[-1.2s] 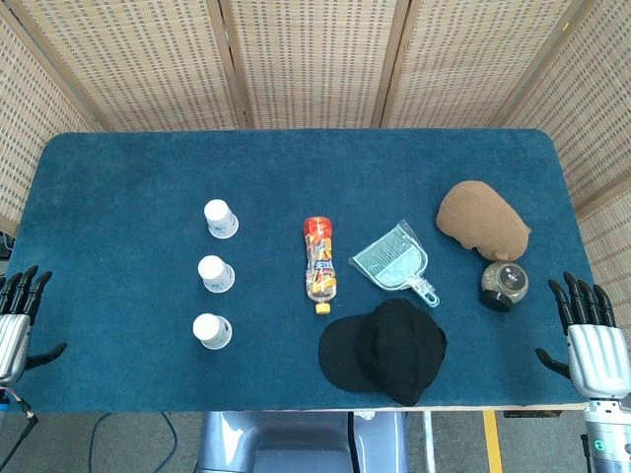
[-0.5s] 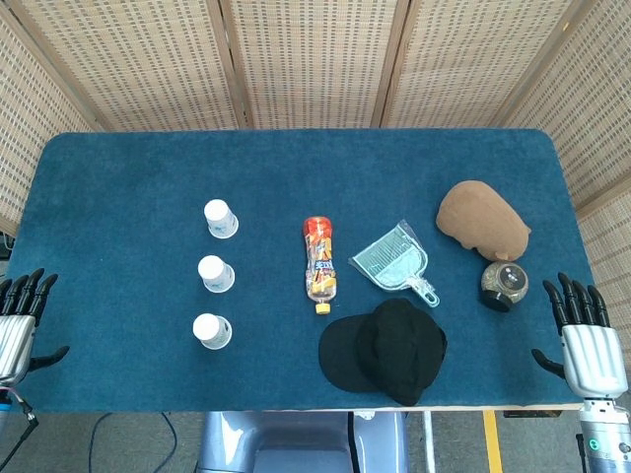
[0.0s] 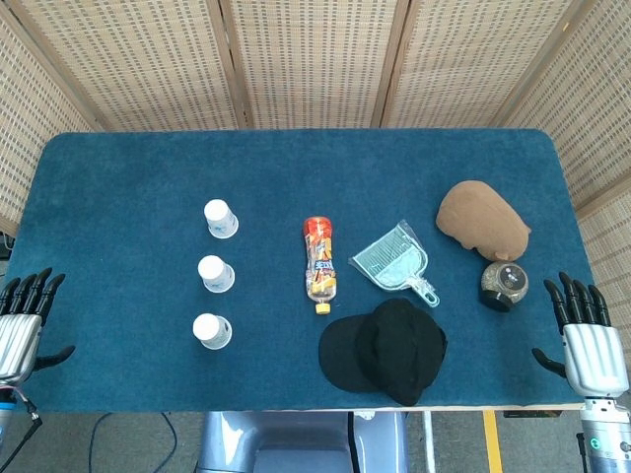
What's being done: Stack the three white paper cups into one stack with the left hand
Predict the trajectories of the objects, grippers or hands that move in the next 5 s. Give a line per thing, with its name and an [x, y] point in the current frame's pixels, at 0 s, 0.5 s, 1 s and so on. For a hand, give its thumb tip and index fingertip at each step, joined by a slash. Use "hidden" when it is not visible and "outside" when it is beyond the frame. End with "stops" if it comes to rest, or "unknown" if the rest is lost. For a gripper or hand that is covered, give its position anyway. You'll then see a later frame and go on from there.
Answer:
white paper cup: [212, 331] [212, 331] [212, 331] [212, 331] [213, 328] [212, 307] [198, 270] [208, 269] [215, 272] stops
left robot hand: [74, 347]/[64, 275] [113, 339]/[117, 286] [164, 340]/[178, 298] [192, 345]/[210, 304] [198, 343]/[217, 306] [199, 322]/[213, 287] [186, 287]/[197, 251] [193, 280]/[205, 241] [186, 263]/[197, 209] [188, 237]/[196, 185] [200, 234]/[207, 186]
right robot hand: [533, 350]/[545, 281] [537, 349]/[552, 280] [540, 348]/[556, 280] [545, 348]/[563, 280] [547, 347]/[567, 279] [548, 347]/[568, 279] [545, 348]/[564, 280] [542, 348]/[560, 280] [543, 347]/[560, 281] [548, 346]/[566, 280] [551, 345]/[569, 280]

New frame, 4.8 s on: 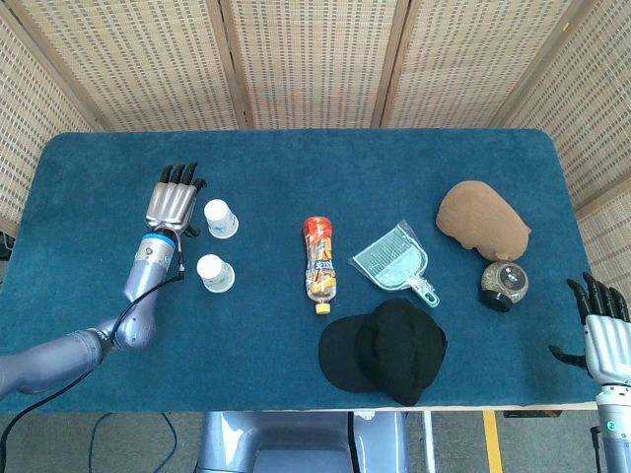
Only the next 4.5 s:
white paper cup: [221, 219] [221, 219] [223, 220] [222, 215] [223, 229] [198, 257] [199, 258] [207, 265] [214, 270] [214, 270]
left robot hand: [198, 233]/[205, 184] [202, 236]/[211, 189] [217, 233]/[223, 198] [214, 228]/[220, 193] [212, 241]/[223, 207] [185, 269]/[200, 236] [188, 269]/[202, 236] [193, 276]/[208, 239] [183, 279]/[197, 227] [131, 314]/[130, 253]
right robot hand: [550, 346]/[568, 281] [552, 345]/[570, 280] [553, 345]/[572, 280] [549, 346]/[566, 280] [542, 349]/[559, 281] [542, 352]/[560, 283] [545, 352]/[564, 283] [544, 352]/[563, 283] [539, 353]/[556, 284] [528, 354]/[539, 285]

